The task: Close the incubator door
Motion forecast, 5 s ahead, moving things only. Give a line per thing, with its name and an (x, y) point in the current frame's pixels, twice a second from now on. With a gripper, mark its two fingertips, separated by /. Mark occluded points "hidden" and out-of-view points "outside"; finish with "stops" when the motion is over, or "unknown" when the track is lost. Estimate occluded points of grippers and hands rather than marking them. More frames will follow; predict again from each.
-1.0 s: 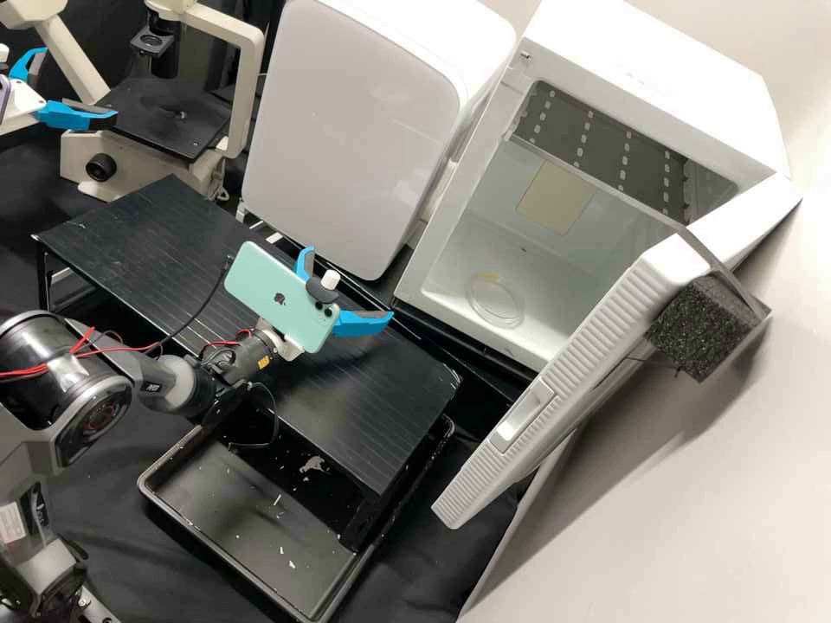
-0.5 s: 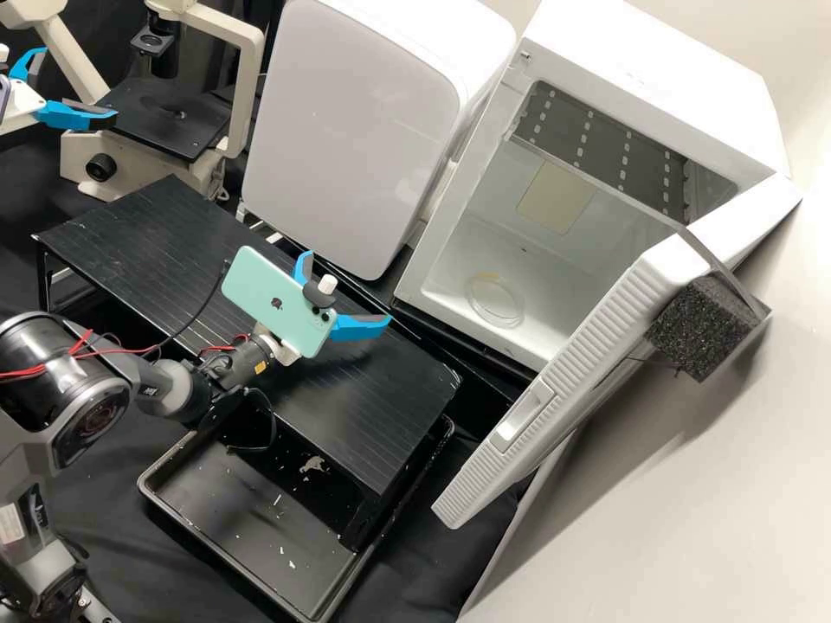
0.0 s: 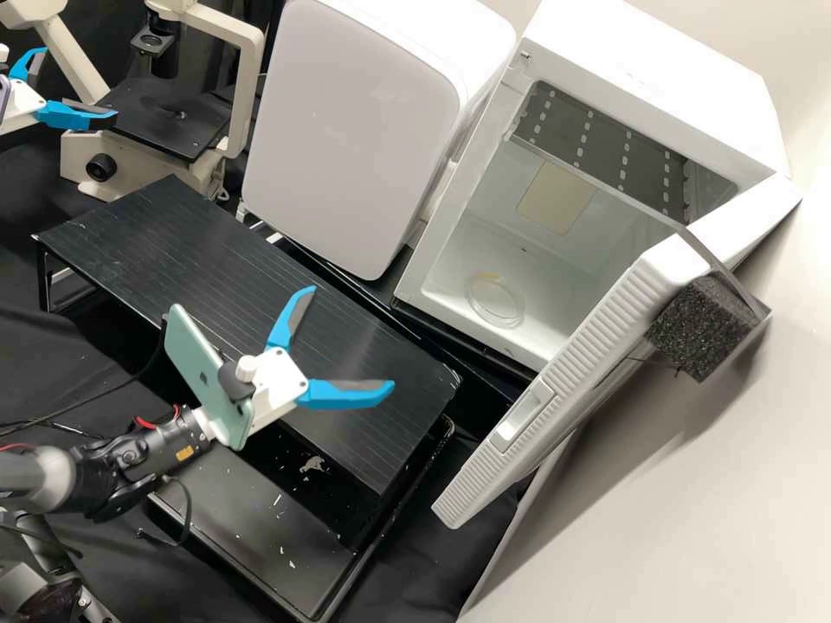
white incubator door: (613, 348) (613, 348) (613, 348) (613, 348) (613, 348) (610, 345) (608, 342) (608, 341) (603, 335) (593, 318) (580, 282)
robot's right gripper: (383, 414)/(317, 308) (422, 563)/(396, 410) (458, 579)/(437, 431) (464, 563)/(438, 420) (463, 558)/(437, 417) (432, 506)/(389, 369) (388, 439)/(317, 314) (453, 558)/(419, 418) (468, 569)/(434, 431) (461, 544)/(424, 408) (429, 448)/(367, 335)

